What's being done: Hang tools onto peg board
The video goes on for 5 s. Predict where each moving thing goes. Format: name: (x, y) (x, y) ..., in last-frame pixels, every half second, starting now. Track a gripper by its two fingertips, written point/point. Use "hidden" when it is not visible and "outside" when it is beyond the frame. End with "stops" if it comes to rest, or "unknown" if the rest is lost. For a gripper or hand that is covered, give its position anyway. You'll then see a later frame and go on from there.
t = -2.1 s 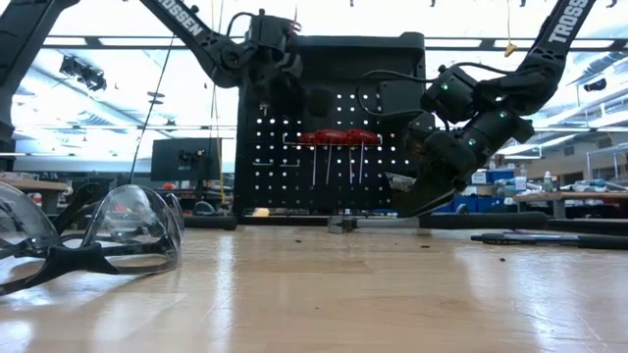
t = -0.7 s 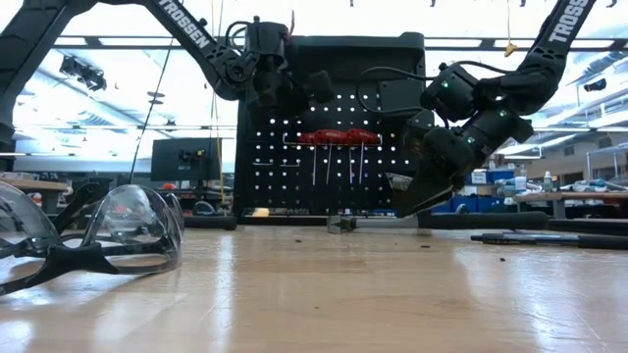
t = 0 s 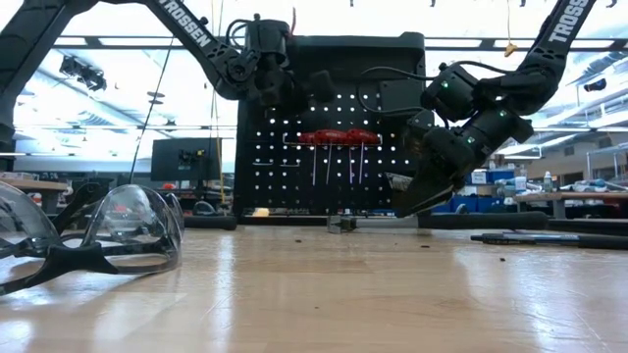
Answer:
white cable: hidden hidden hidden (320, 140) (316, 158) (314, 163) (314, 163) (314, 163) (314, 163) (311, 162) (308, 161)
robot's left gripper: (303, 105)/(303, 105) (312, 106)/(312, 106) (311, 109)/(320, 105) (314, 111)/(329, 105) (315, 86)/(331, 84) (312, 116)/(324, 122) (310, 123)/(321, 132) (312, 126)/(323, 134) (318, 127)/(323, 132) (317, 129)/(320, 131) (316, 132)/(316, 132)
robot's right gripper: (396, 210)/(396, 216) (396, 210)/(397, 216) (396, 210)/(397, 216) (396, 211)/(397, 216) (398, 213)/(399, 218) (391, 185)/(392, 190) (395, 182)/(398, 186) stops

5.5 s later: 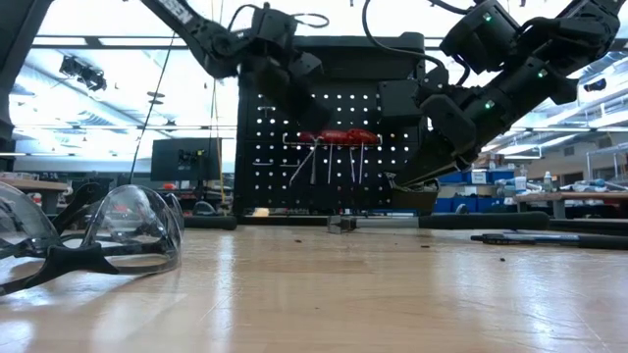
robot's left gripper: (314, 116)/(314, 116) (301, 148)/(304, 149) (296, 151)/(301, 151) (317, 141)/(323, 146) (322, 137)/(334, 146) (317, 132)/(327, 143) (317, 134)/(325, 145) (319, 135)/(324, 146) (321, 133)/(324, 145) (324, 130)/(326, 136) (318, 137)/(319, 142)
robot's right gripper: (396, 182)/(400, 185) (399, 184)/(403, 187) (396, 177)/(399, 181) (394, 175)/(397, 179) (406, 186)/(409, 187) (433, 191)/(439, 191) (431, 189)/(437, 190) stops

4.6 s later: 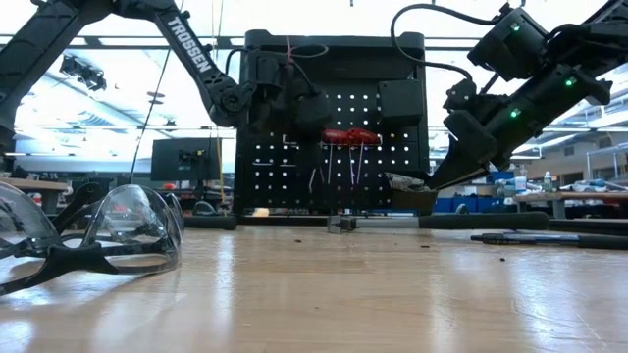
white cable: (314, 167) (305, 163) (295, 160) (286, 158) (288, 161) (305, 167) stops
robot's left gripper: (325, 129)/(326, 135) (317, 138)/(319, 143) (318, 141)/(319, 146) (318, 145)/(318, 145) (318, 141)/(318, 141) (313, 146)/(313, 147) (313, 159)/(315, 160) (323, 160)/(331, 163) (311, 151)/(324, 155) (316, 154)/(328, 159) (314, 160)/(319, 163)
robot's right gripper: (429, 187)/(435, 188) (429, 187)/(435, 188) (429, 187)/(435, 189) (429, 187)/(435, 189) (429, 187)/(435, 189) (429, 187)/(435, 188) (435, 185)/(439, 188) (430, 160)/(432, 163) (435, 171)/(437, 173) (439, 179)/(439, 180) (441, 182)/(442, 183)

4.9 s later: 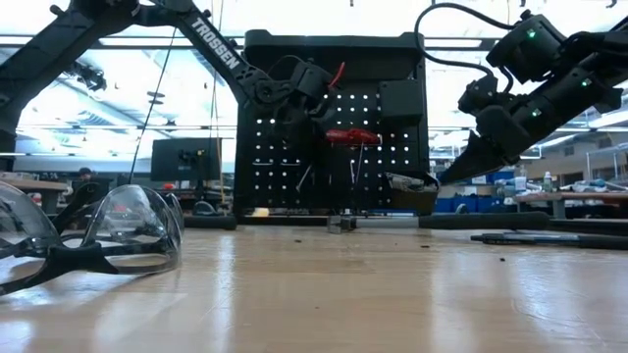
white cable: (308, 170) (307, 171) (305, 166) (304, 165) (304, 165) (300, 186) (284, 215) (284, 221) stops
red T-handle hex key: (316, 152) (318, 155) (307, 204) (302, 224) stops
red T-handle hex key: (334, 150) (336, 151) (338, 150) (339, 154) (339, 161) (339, 190) (339, 209) stops
robot's left gripper: (313, 159)/(321, 163) (316, 161)/(316, 161) (318, 158)/(318, 159) (317, 152)/(318, 153) (318, 155)/(318, 155) (315, 159)/(321, 163) (312, 162)/(321, 168) (297, 185)/(300, 186) (310, 200)/(317, 204) (317, 192)/(326, 192) (325, 211)/(334, 211)
robot's right gripper: (441, 182)/(442, 183) (443, 184)/(444, 185) (443, 185)/(444, 186) (443, 185)/(444, 186) (444, 185)/(444, 186) (444, 185)/(444, 186) (444, 185)/(444, 186) (449, 188)/(449, 190) (458, 193)/(458, 195) (451, 184)/(451, 187) (442, 173)/(441, 176)

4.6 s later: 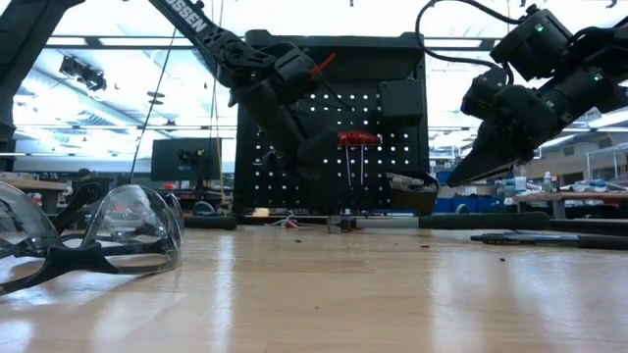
red T-handle hex key: (301, 224) (302, 224) (304, 224) (318, 209) (340, 186) (343, 162) (319, 139) (309, 142) (311, 148) stops
robot's left gripper: (318, 190)/(327, 190) (324, 222)/(333, 222) (325, 236)/(326, 236) (326, 197)/(326, 197) (345, 172)/(345, 172) (337, 150)/(337, 150) (312, 139)/(312, 139) (306, 146)/(306, 146) (307, 157)/(313, 157) (309, 151)/(321, 155) (325, 188)/(333, 190)
robot's right gripper: (448, 181)/(448, 184) (442, 173)/(442, 176) (445, 175)/(444, 178) (446, 177)/(445, 179) (450, 179)/(449, 181) (464, 163)/(464, 166) (466, 169)/(466, 172) (466, 168)/(465, 170) (465, 168)/(465, 170) (465, 167)/(464, 169) (469, 173)/(469, 176)

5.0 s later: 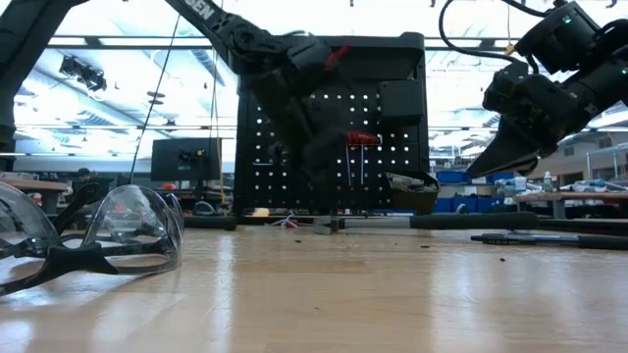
robot's left gripper: (325, 188)/(333, 190) (321, 180)/(327, 183) (271, 145)/(277, 135) (240, 109)/(243, 100) (226, 96)/(232, 90) (228, 105)/(234, 101) (228, 105)/(234, 102) (227, 106)/(234, 103) (224, 115)/(230, 111) (223, 117)/(229, 113) (222, 121)/(227, 116)
robot's right gripper: (469, 173)/(469, 176) (413, 155)/(413, 155) (305, 138)/(307, 139) (314, 189)/(316, 189) (309, 202)/(315, 202) (304, 212)/(311, 212) (307, 214)/(313, 214) (340, 220)/(343, 221) (343, 214)/(343, 215) (327, 205)/(319, 199) (326, 208)/(319, 206)

